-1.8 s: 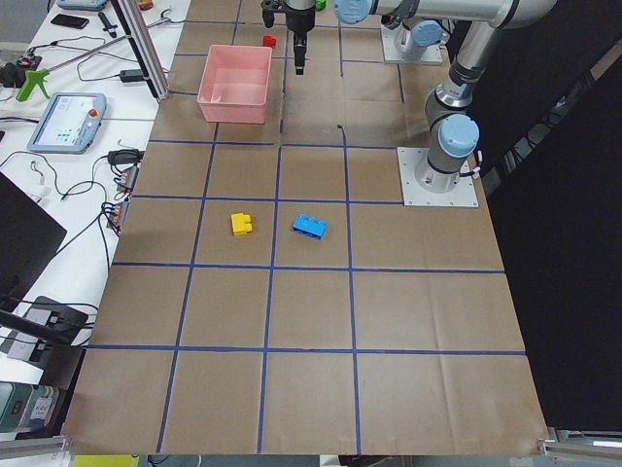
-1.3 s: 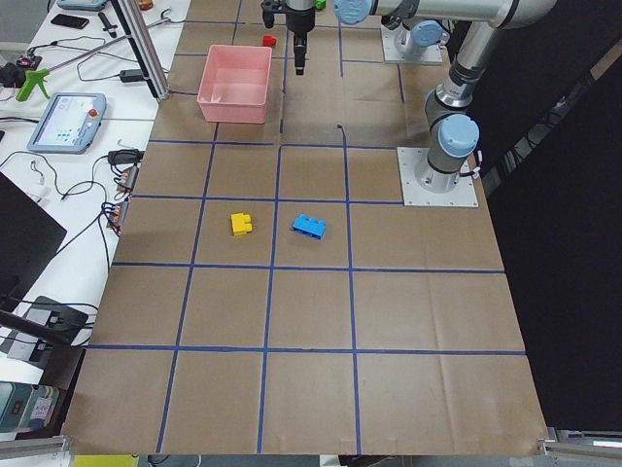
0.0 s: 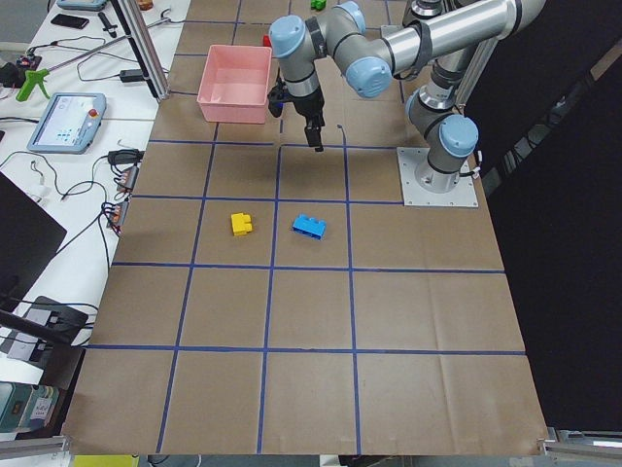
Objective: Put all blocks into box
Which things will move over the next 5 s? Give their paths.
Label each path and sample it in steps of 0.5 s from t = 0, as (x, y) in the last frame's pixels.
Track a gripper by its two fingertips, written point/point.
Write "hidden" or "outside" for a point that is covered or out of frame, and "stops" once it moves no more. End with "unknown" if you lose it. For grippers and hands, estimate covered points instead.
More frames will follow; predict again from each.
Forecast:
blue block: (309, 227) (309, 227) (309, 227) (309, 227) (309, 227) (304, 221) (290, 206) (259, 159) (248, 127) (238, 96) hidden
robot's left gripper: (320, 150)/(322, 127) (315, 188)/(323, 164) (311, 219)/(319, 196) (303, 233)/(312, 210) (303, 238)/(311, 217) (305, 235)/(310, 221) (293, 222)/(300, 208) (253, 166)/(264, 154) (235, 105)/(247, 95) (228, 90)/(239, 82) (230, 92)/(243, 82)
robot's right gripper: outside outside outside outside outside outside outside outside (315, 4)/outside (316, 7)/outside (316, 10)/(325, 3)

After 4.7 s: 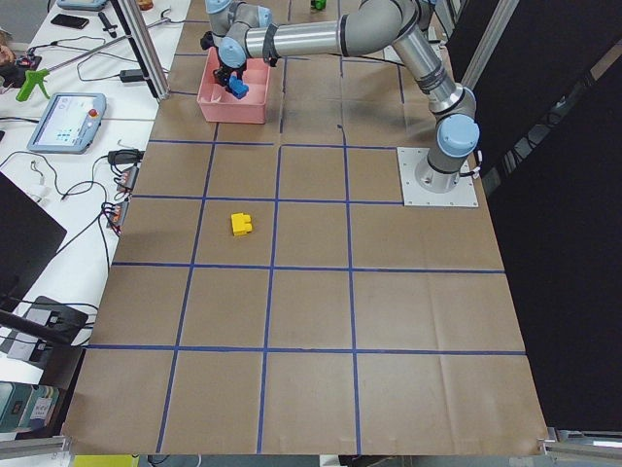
blue block: (234, 86) hidden hidden hidden (235, 101) (235, 101) (235, 101) (235, 101) hidden hidden hidden
yellow block: (241, 224) (241, 224) (241, 224) (241, 224) (241, 224) (241, 224) (241, 224) (241, 224) (239, 192) (237, 161) (236, 129)
green block: (318, 3) hidden hidden hidden hidden hidden hidden (233, 64) (234, 70) (235, 77) (235, 81)
robot's left gripper: (230, 92)/(241, 84) (227, 89)/(243, 77) (224, 108)/(239, 92) (234, 153)/(254, 137) (224, 194)/(249, 183) (225, 220)/(250, 211) (230, 227)/(256, 218) (235, 228)/(258, 219) (238, 226)/(254, 219) (232, 187)/(248, 179) (226, 131)/(239, 122)
robot's right gripper: (316, 8)/(325, 1) (317, 11)/(325, 5) (316, 8)/(323, 3) outside outside (253, 16)/(257, 9) (238, 63)/(240, 56) (237, 77)/(239, 67) (240, 53)/(243, 41) (239, 25)/(243, 13) (257, 27)/(261, 15)

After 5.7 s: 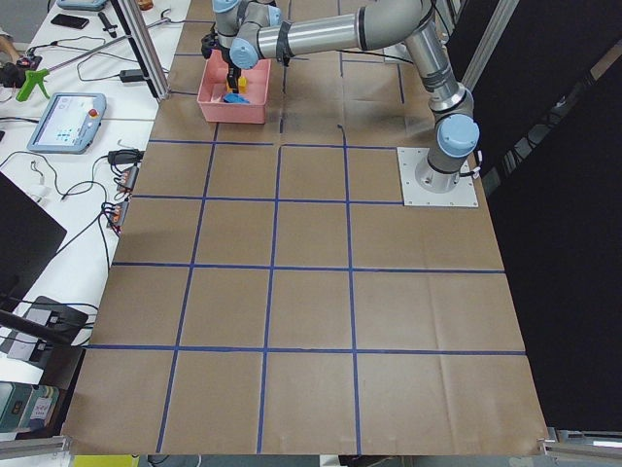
yellow block: (238, 85) (251, 95) (259, 101) stops
red block: hidden hidden hidden hidden (242, 17) (234, 42) (229, 61) (229, 53) (228, 54) (225, 60) (223, 66)
robot's left gripper: (237, 94)/(240, 83) (244, 95)/(246, 81) (251, 87)/(254, 69) (273, 67)/(275, 49) (285, 61)/(287, 42) (290, 65)/(292, 46) stops
robot's right gripper: (271, 49)/(275, 37) (275, 51)/(278, 43) (274, 48)/(275, 44) (262, 31)/(264, 26) (250, 23)/(252, 19) (243, 57)/(245, 52) (237, 74)/(240, 66) (234, 67)/(238, 54) (236, 65)/(240, 52) (251, 63)/(255, 50) (261, 18)/(266, 6)

